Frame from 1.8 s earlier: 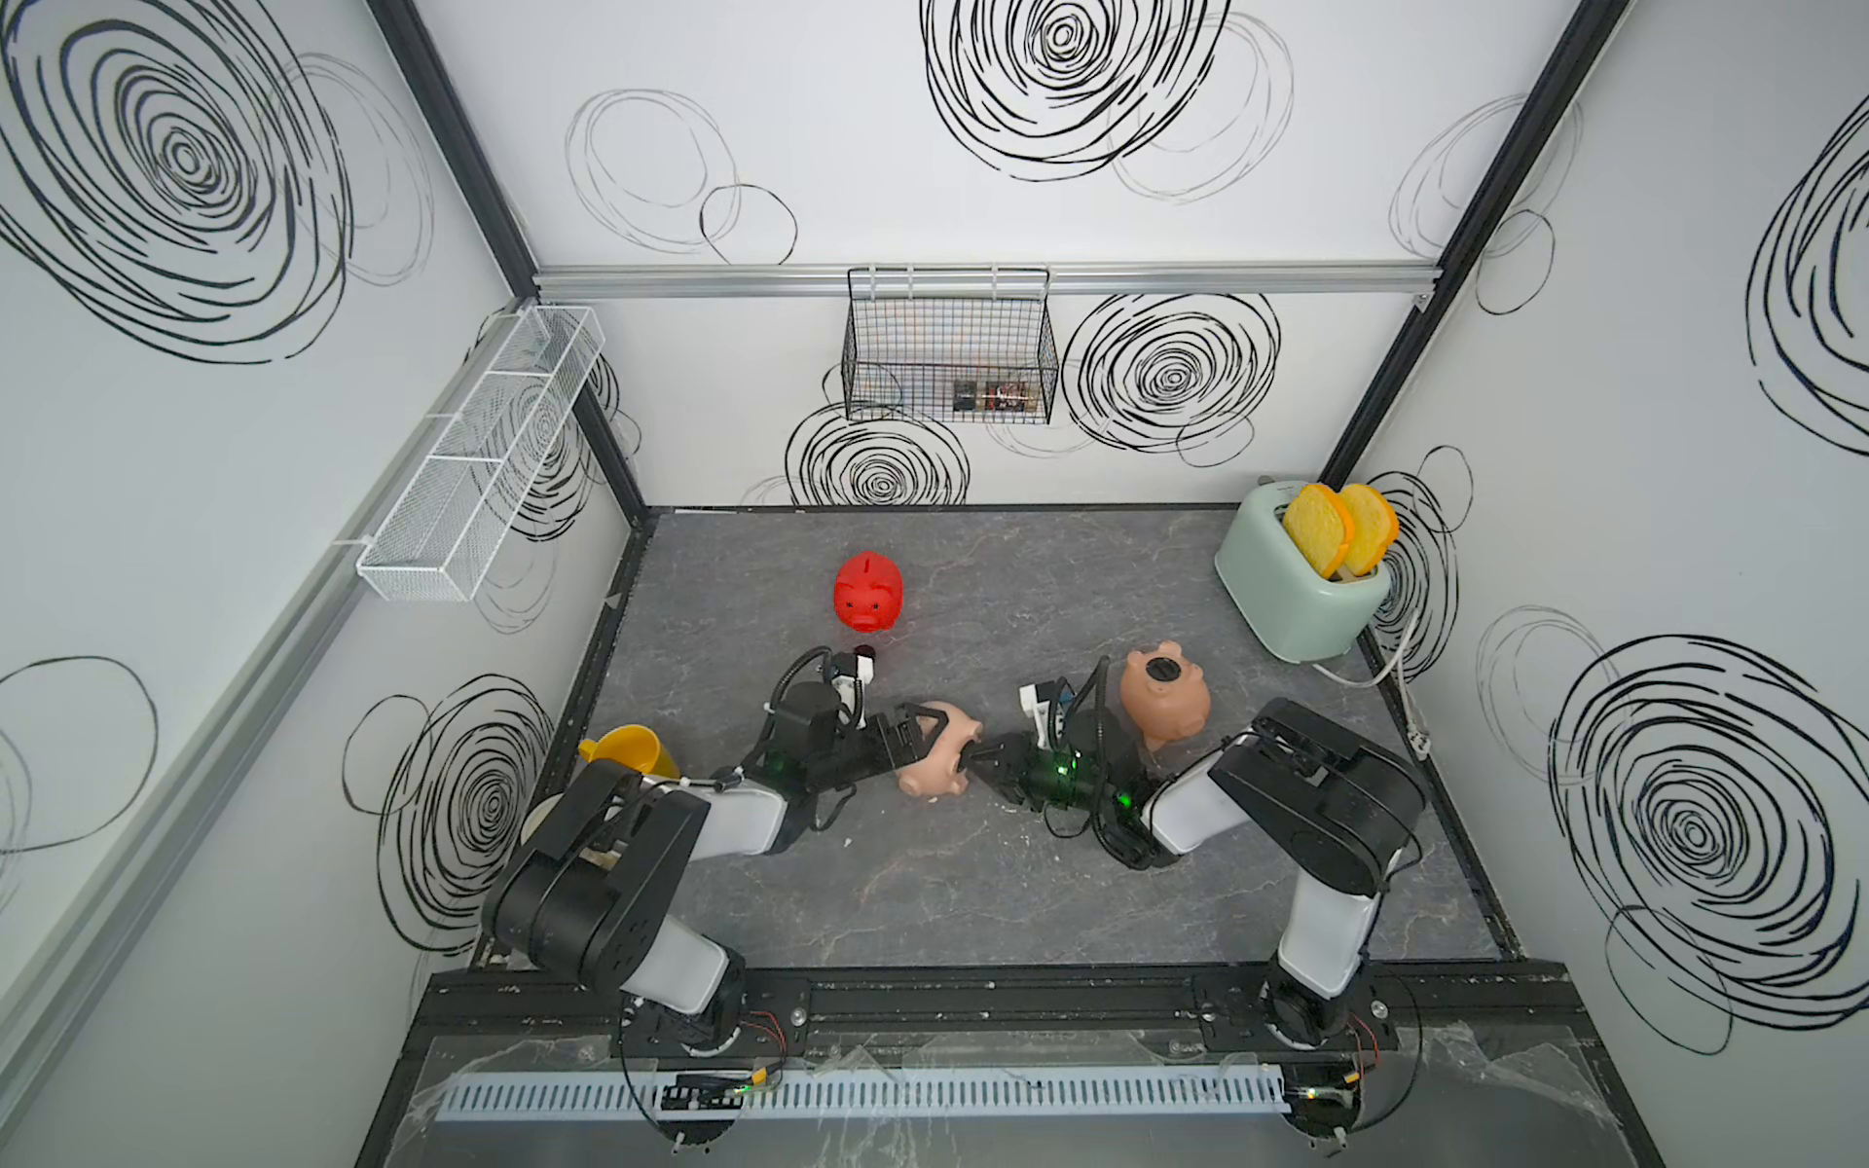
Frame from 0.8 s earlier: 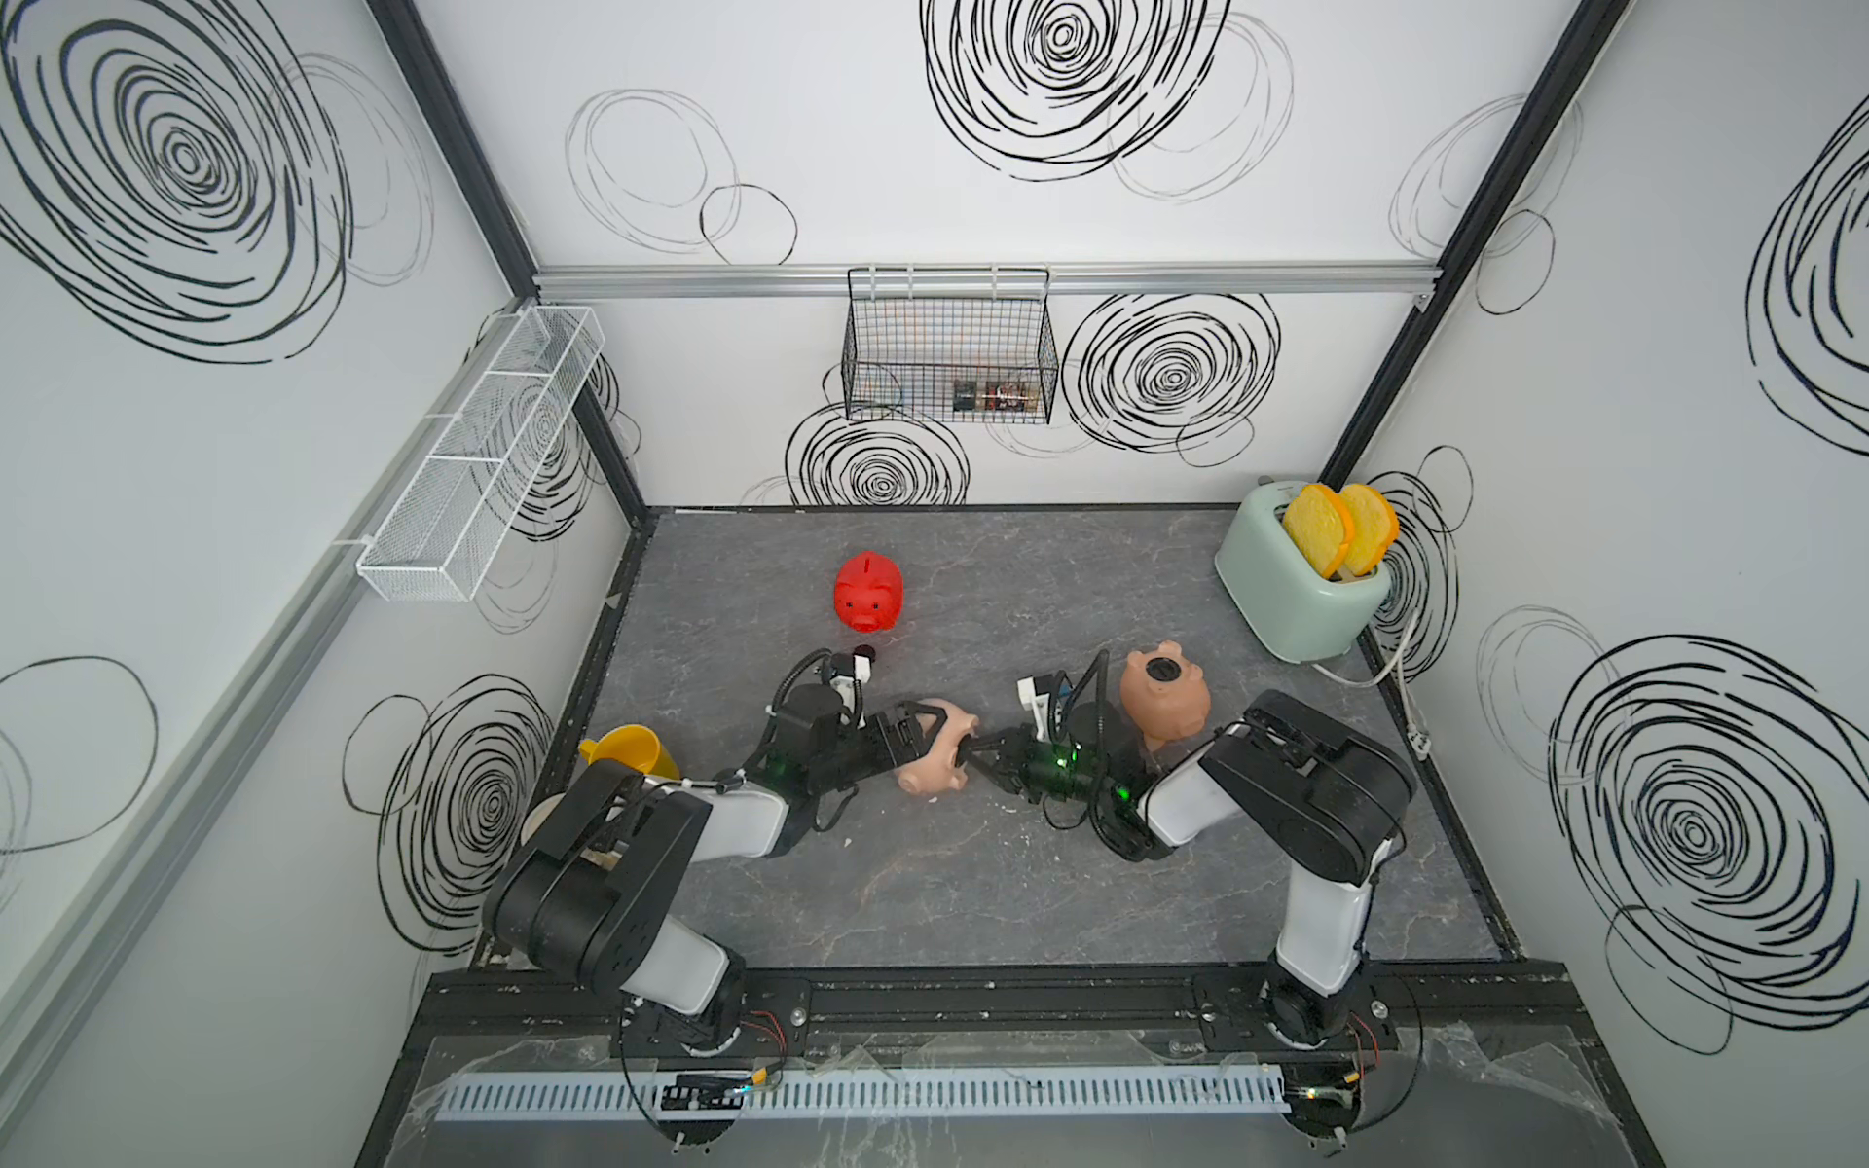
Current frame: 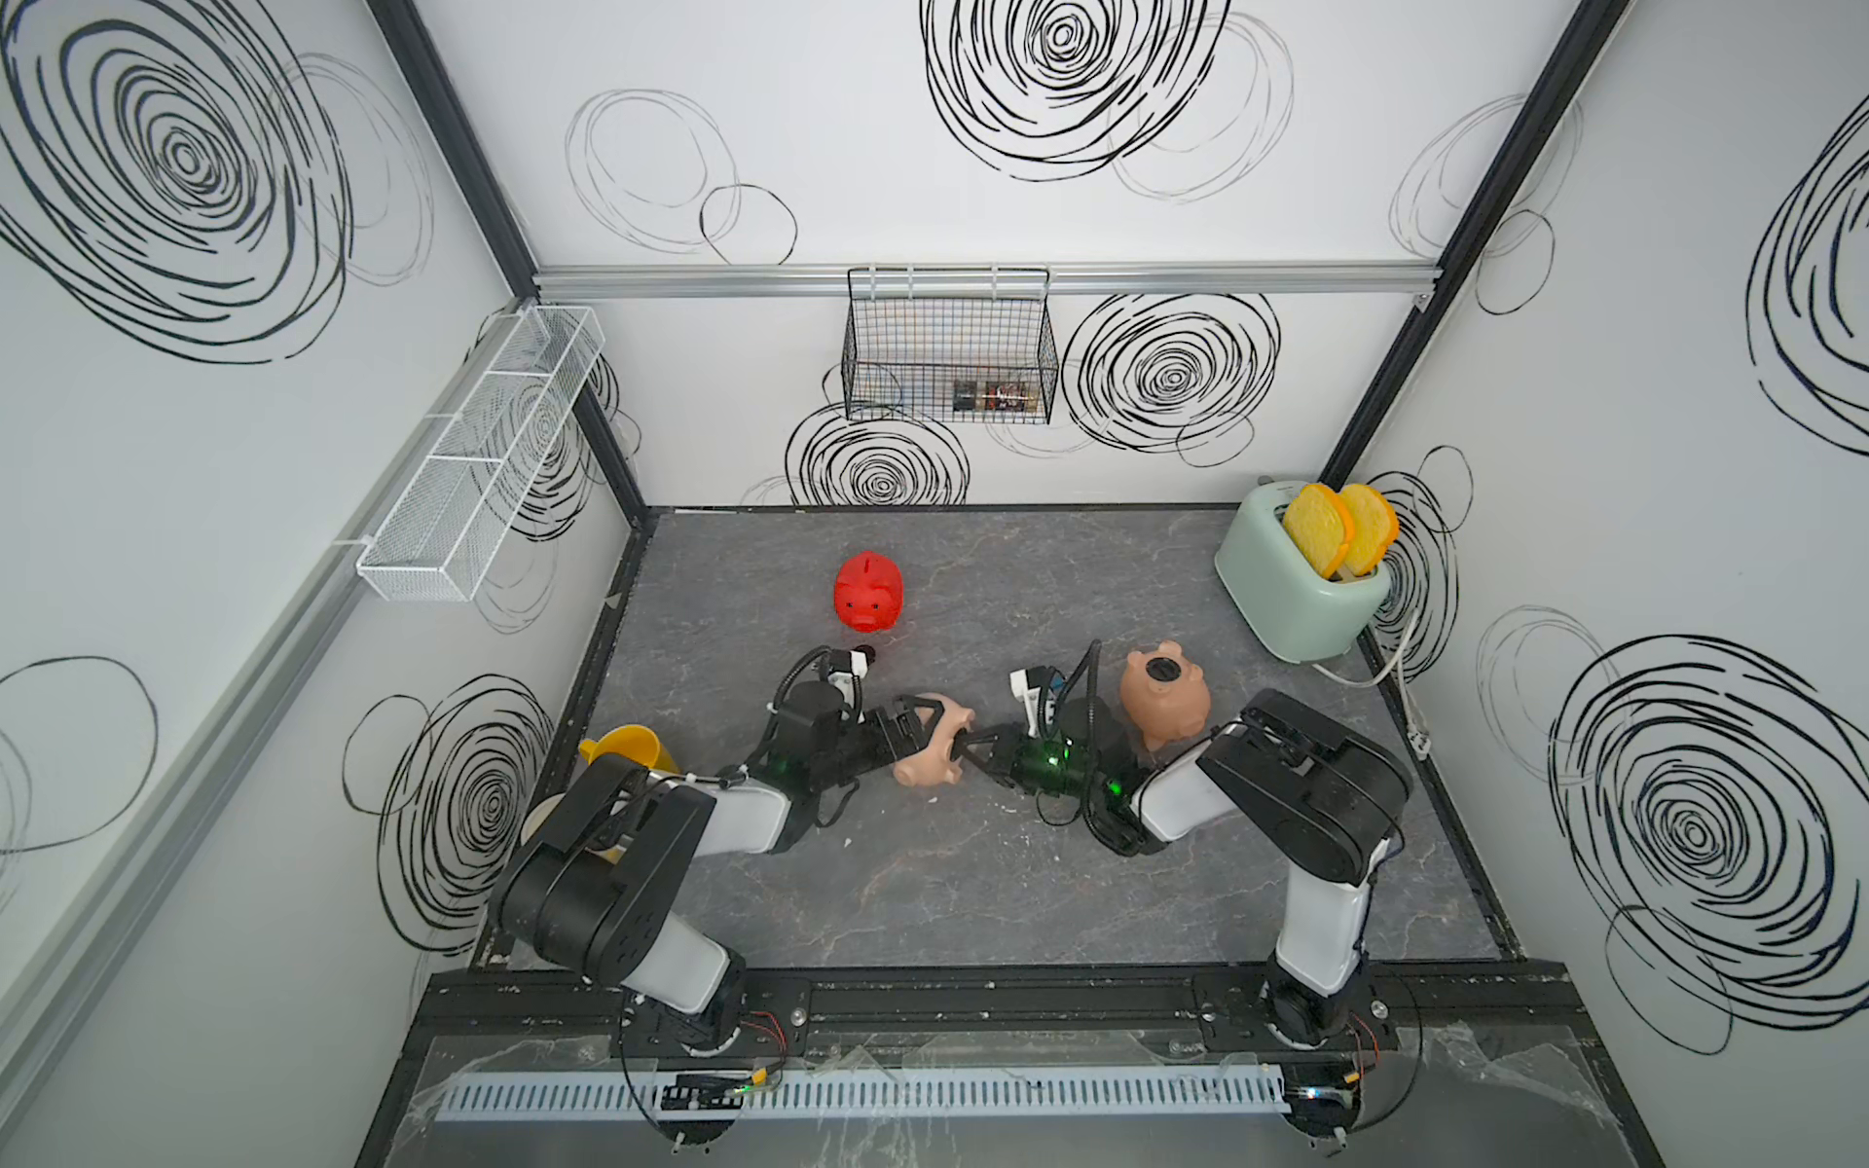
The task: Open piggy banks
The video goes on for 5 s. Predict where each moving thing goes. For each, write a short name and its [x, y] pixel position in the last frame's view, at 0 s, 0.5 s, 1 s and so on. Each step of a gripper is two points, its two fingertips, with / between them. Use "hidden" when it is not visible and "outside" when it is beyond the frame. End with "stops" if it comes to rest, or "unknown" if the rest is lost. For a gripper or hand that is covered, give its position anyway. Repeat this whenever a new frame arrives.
round black plug: [958, 745] [956, 741] [955, 739] [955, 737] [955, 736] [953, 736] [956, 740] [960, 744] [969, 753] [993, 785] hidden
right gripper: [955, 739]/[955, 750] [953, 735]/[953, 748] [952, 733]/[952, 746] [952, 731]/[952, 743] [952, 730]/[952, 742] [952, 730]/[950, 742] [956, 734]/[951, 746] [962, 740]/[956, 752] [970, 748]/[962, 760] [999, 785]/[991, 797] [1043, 821]/[1034, 836]

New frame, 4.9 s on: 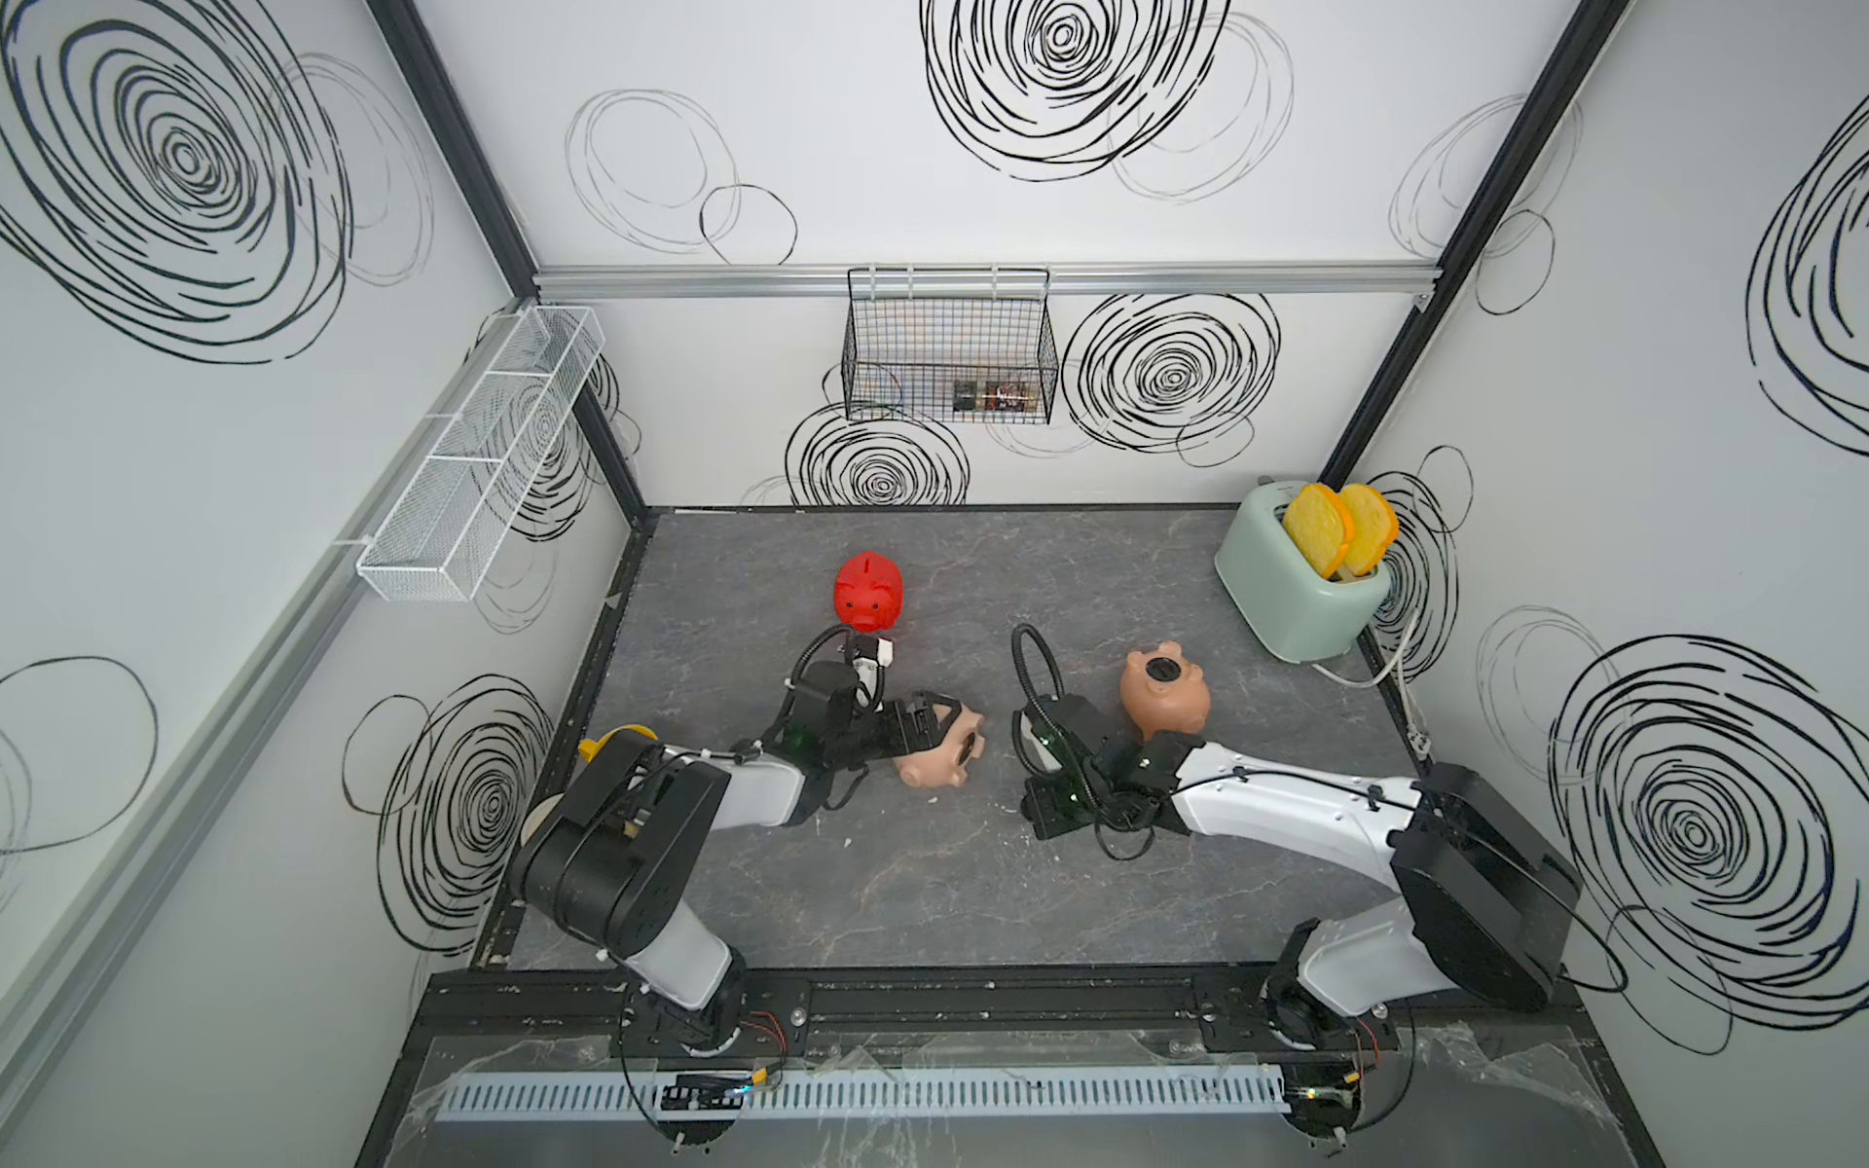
left gripper: [958, 704]/[937, 745] [961, 707]/[940, 750] [962, 711]/[941, 754] [963, 716]/[943, 757] [964, 721]/[943, 762] [961, 727]/[940, 765] [956, 730]/[938, 768] [950, 739]/[931, 775] stops
right gripper: [1043, 821]/[1034, 835] [1048, 826]/[1037, 841] [1044, 808]/[1044, 827] [1039, 790]/[1050, 814] [1031, 768]/[1051, 800] [958, 756]/[987, 788] [942, 754]/[977, 786] [952, 752]/[987, 782] [964, 739]/[997, 768] [961, 718]/[991, 747] [947, 705]/[976, 735]

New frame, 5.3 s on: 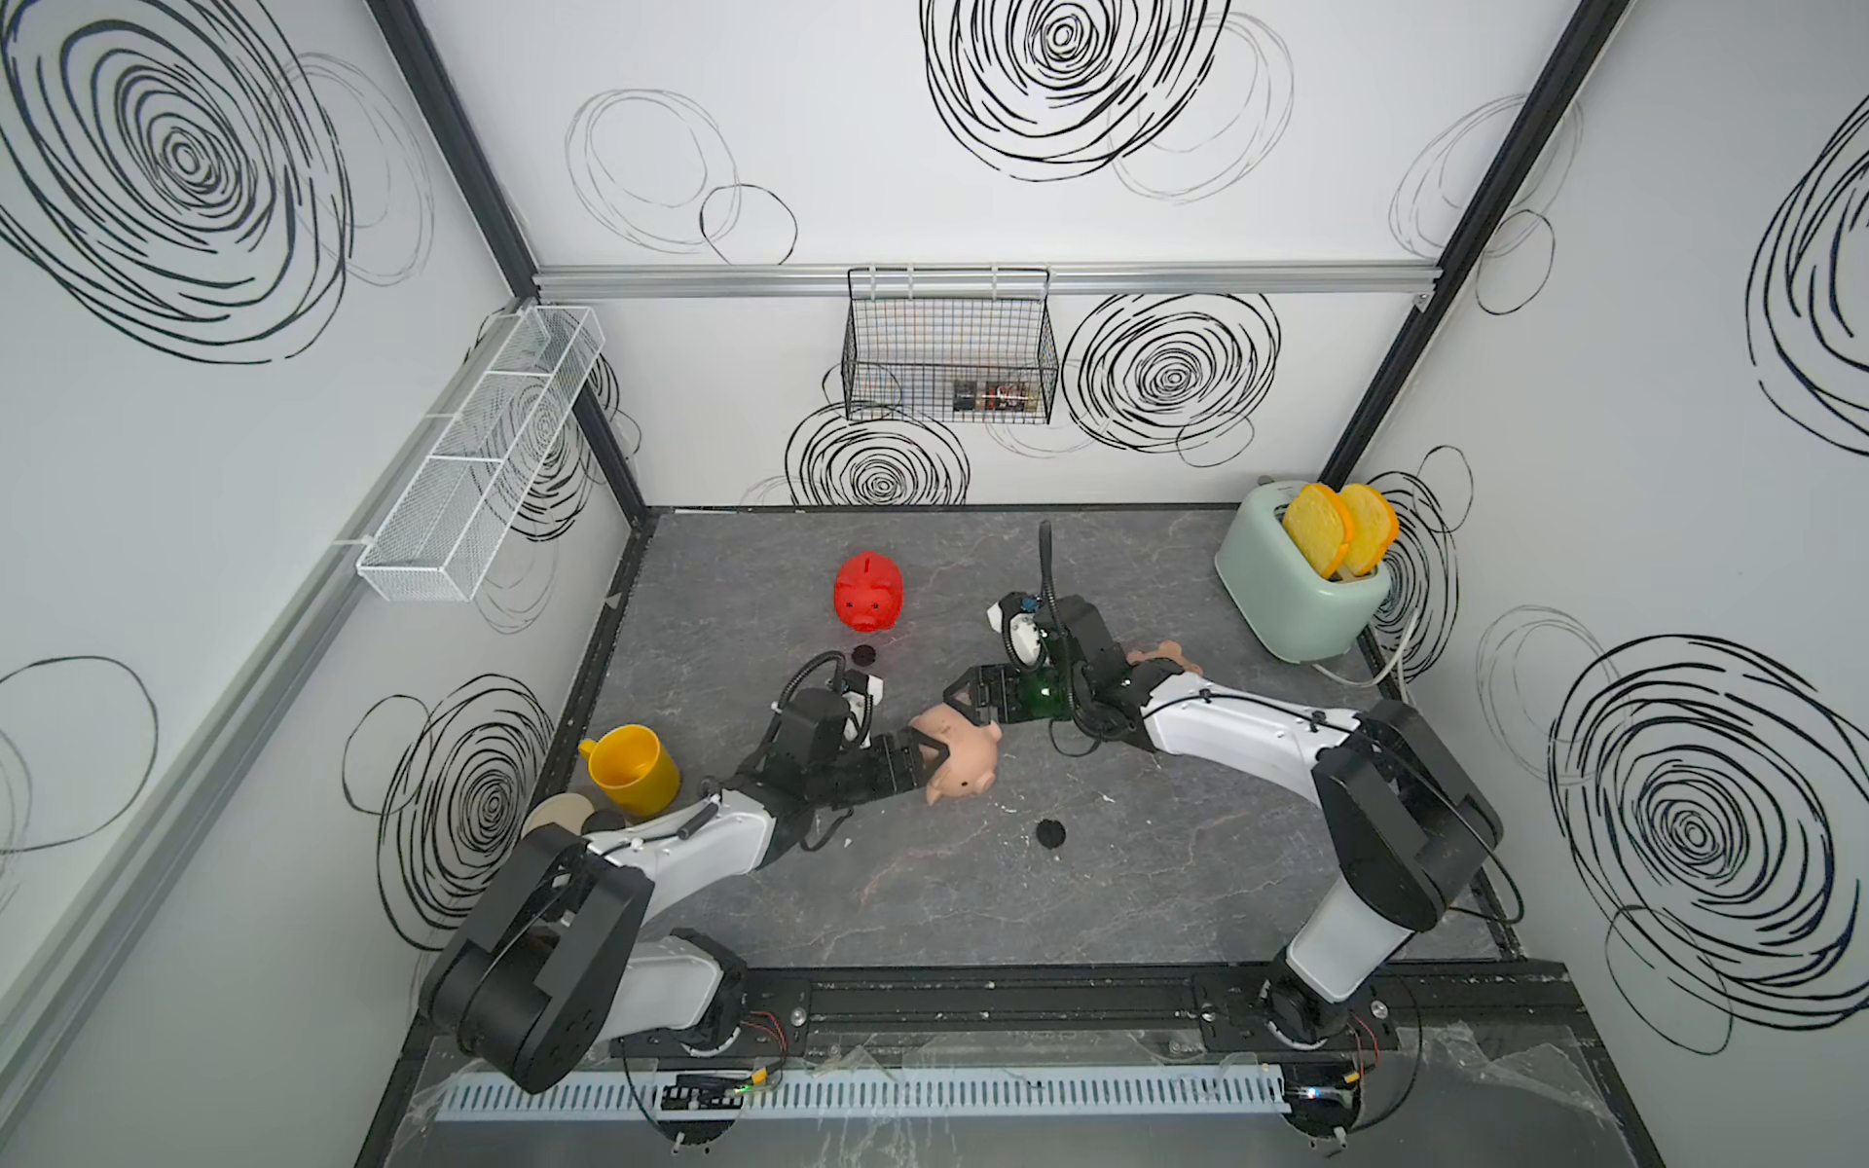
right gripper: [943, 695]/[972, 724] [936, 714]/[968, 739] [959, 710]/[991, 739] [972, 712]/[1008, 742] [973, 712]/[1008, 742] [975, 712]/[1010, 742] [972, 712]/[1008, 742] [972, 712]/[1008, 742] [972, 712]/[1008, 742] [970, 712]/[1008, 742] [990, 689]/[1022, 727]

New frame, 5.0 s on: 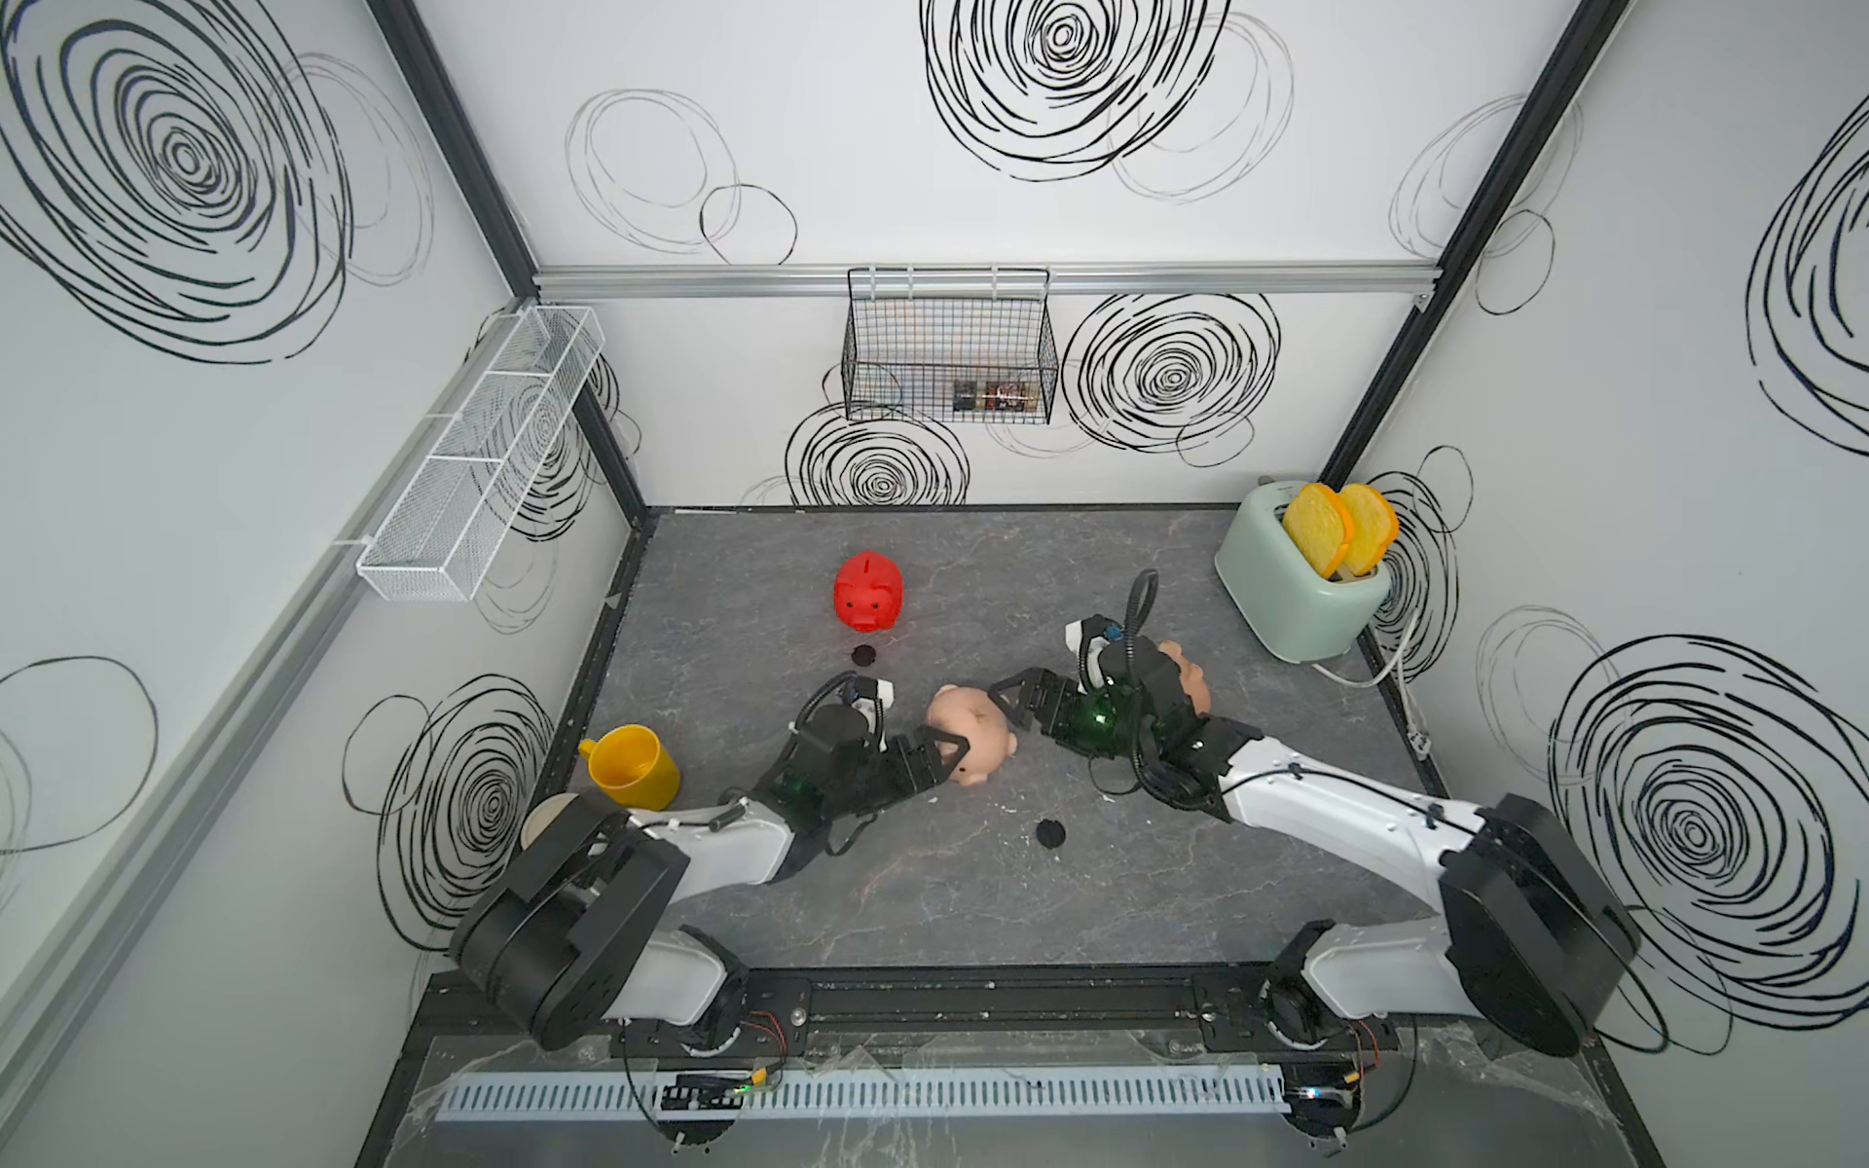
light pink piggy bank: [970, 733] [967, 704] [970, 698] [977, 693] [981, 689] [980, 685] [978, 680] [969, 651] [976, 624] stops
left gripper: [967, 742]/[946, 777] [975, 701]/[972, 742] [1008, 695]/[996, 733] [1029, 688]/[1023, 728] [984, 704]/[974, 749] [940, 712]/[923, 759] [914, 715]/[891, 765] [897, 728]/[879, 775] [894, 732]/[878, 777] [902, 733]/[888, 779] [909, 726]/[897, 777]
right gripper: [990, 689]/[1022, 727] [1060, 710]/[1080, 756] [1089, 712]/[1110, 765] [1092, 717]/[1112, 770] [1047, 748]/[1070, 793] [998, 724]/[1012, 767] [961, 686]/[964, 730] [951, 669]/[961, 708] [968, 647]/[980, 685] [977, 641]/[986, 676] [970, 636]/[974, 671]

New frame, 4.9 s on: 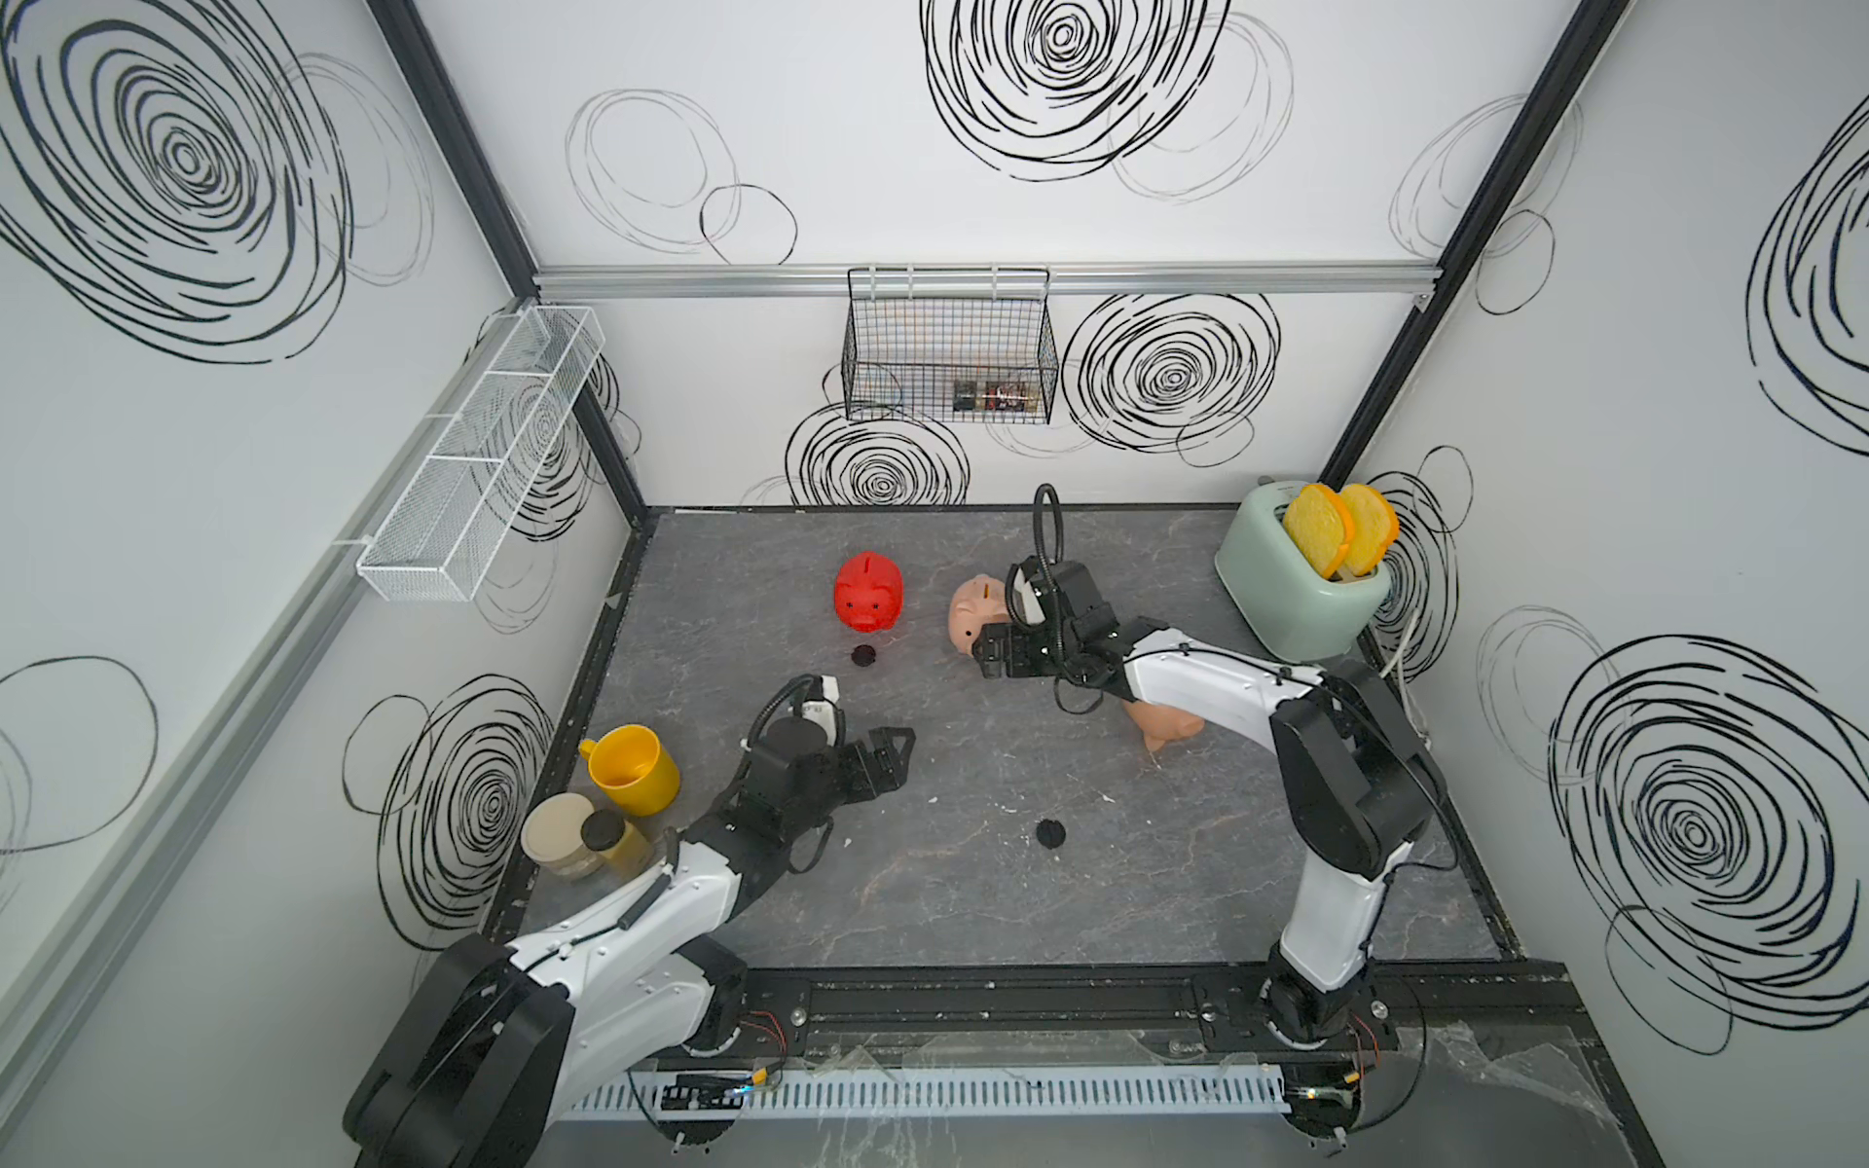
left gripper: [914, 733]/[900, 783] [897, 710]/[889, 761] [892, 702]/[883, 750] [887, 695]/[878, 740] [908, 718]/[894, 765] [947, 762]/[925, 814] [986, 818]/[955, 872] [1002, 858]/[967, 911] stops
right gripper: [975, 639]/[981, 675] [955, 624]/[959, 659] [949, 615]/[953, 651] [943, 605]/[948, 643] [961, 638]/[969, 674] [997, 699]/[1007, 731] [1027, 771]/[1040, 799] [1029, 818]/[1042, 845] [1025, 820]/[1035, 848] stops

